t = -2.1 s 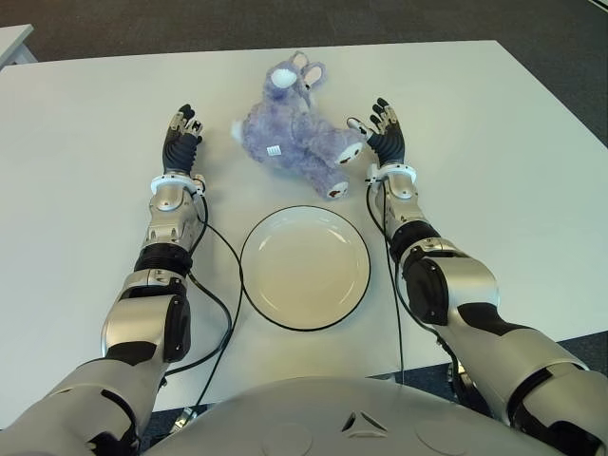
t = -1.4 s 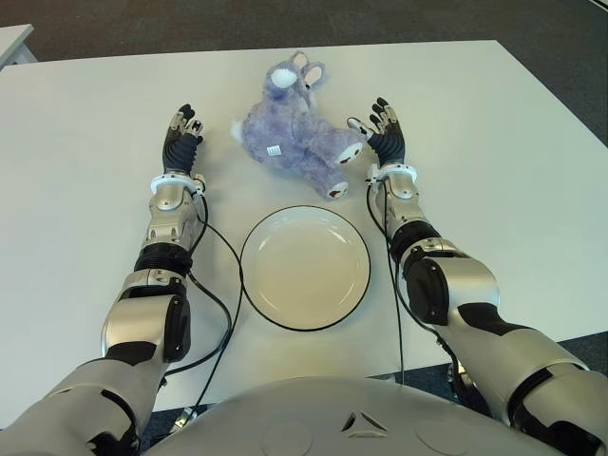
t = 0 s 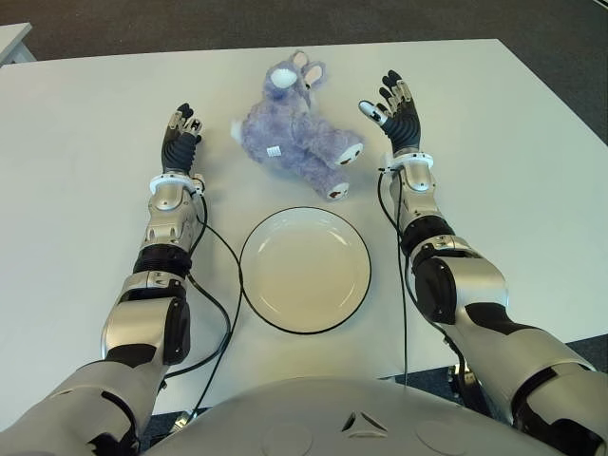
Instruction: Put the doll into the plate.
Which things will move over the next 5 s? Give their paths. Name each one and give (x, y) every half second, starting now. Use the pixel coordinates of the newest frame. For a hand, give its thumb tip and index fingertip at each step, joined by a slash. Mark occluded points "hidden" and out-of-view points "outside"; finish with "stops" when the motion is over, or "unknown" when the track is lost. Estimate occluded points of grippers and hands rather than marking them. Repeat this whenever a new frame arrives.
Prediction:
right robot hand: (362, 105)/(391, 72) (371, 100)/(397, 61) (379, 96)/(403, 49) (385, 87)/(407, 35) (394, 87)/(410, 35) (398, 90)/(410, 38) (396, 92)/(408, 38) (393, 95)/(403, 41) (389, 105)/(397, 45) (386, 115)/(391, 54) (380, 119)/(383, 58)

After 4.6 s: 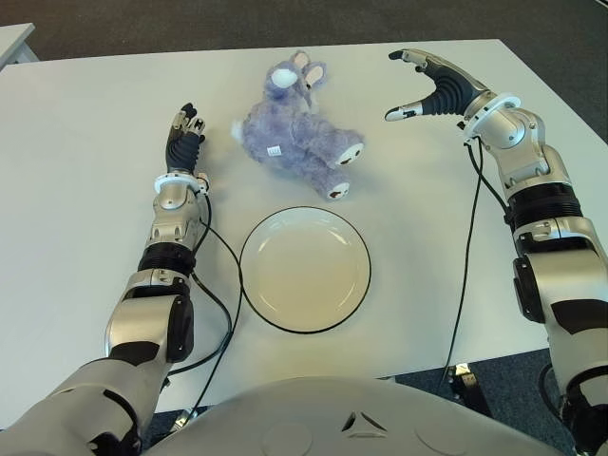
right robot hand: (386, 117)/(389, 56) (379, 119)/(382, 58) (372, 123)/(373, 62) (364, 131)/(364, 69) (361, 133)/(360, 70) (357, 134)/(354, 68) (355, 133)/(350, 67) (355, 131)/(349, 64) (353, 128)/(346, 59) (348, 129)/(337, 56) (339, 133)/(325, 58)

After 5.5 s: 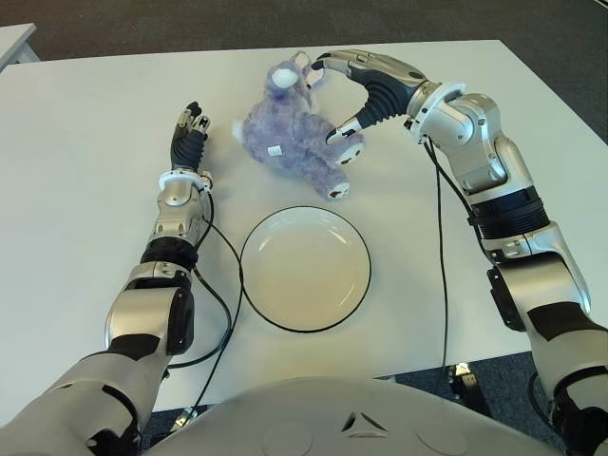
right robot hand: (328, 141)/(313, 66) (319, 146)/(303, 73) (312, 152)/(295, 82) (308, 159)/(292, 92) (308, 162)/(293, 97) (307, 161)/(295, 98) (307, 159)/(298, 99) (309, 158)/(303, 99) (310, 157)/(307, 99) (312, 155)/(309, 98) (314, 156)/(312, 101)

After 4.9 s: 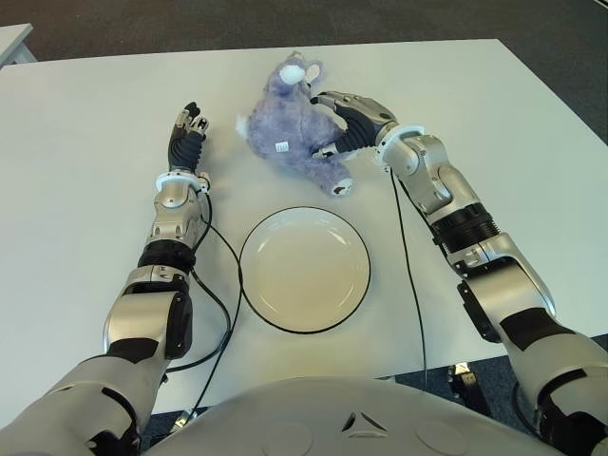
right robot hand: (313, 156)/(311, 101) (316, 152)/(316, 104) (318, 147)/(321, 107) (320, 148)/(323, 110) (320, 150)/(325, 113) (322, 153)/(326, 116) (324, 151)/(327, 118) (323, 149)/(326, 117) (324, 150)/(327, 118) (323, 148)/(326, 116) (321, 144)/(324, 111)

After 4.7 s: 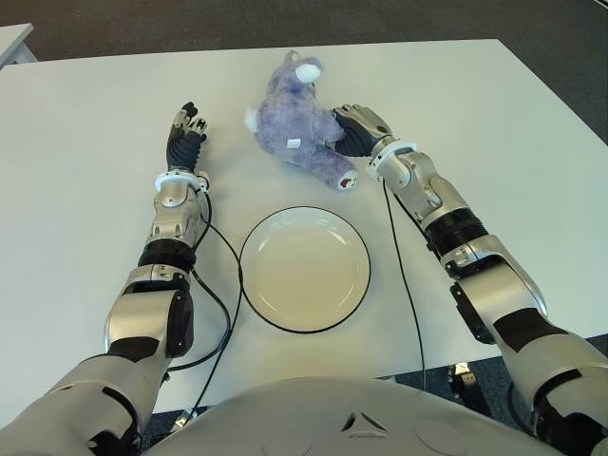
purple plush rabbit: (299, 124) (298, 124) (301, 122) (304, 116) (306, 110) (308, 102) (310, 89) (312, 78) (313, 66) (312, 55) (309, 57)
right robot hand: (322, 145)/(325, 113) (321, 142)/(323, 109) (325, 136)/(327, 102) (330, 129)/(331, 93) (333, 122)/(334, 85) (336, 114)/(337, 75) (339, 101)/(341, 59) (343, 89)/(346, 46) (348, 78)/(351, 31) (350, 65)/(355, 14) (351, 67)/(354, 12)

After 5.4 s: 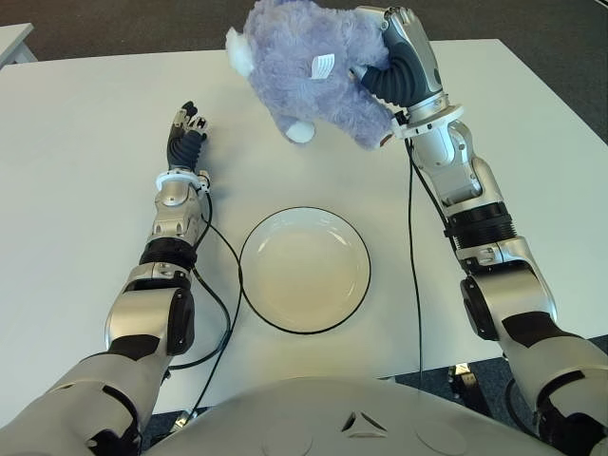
purple plush rabbit: (307, 62) (309, 78) (310, 93) (311, 107) (312, 118) (312, 126) (310, 135) (308, 144) (305, 154) (302, 165) (301, 173)
right robot hand: (351, 70)/(353, 13) (353, 85)/(354, 28) (356, 100)/(354, 43) (359, 113)/(354, 57) (363, 123)/(357, 69) (364, 132)/(358, 76) (363, 141)/(356, 86) (362, 151)/(353, 98) (359, 161)/(348, 110) (356, 170)/(344, 122) (354, 177)/(341, 130)

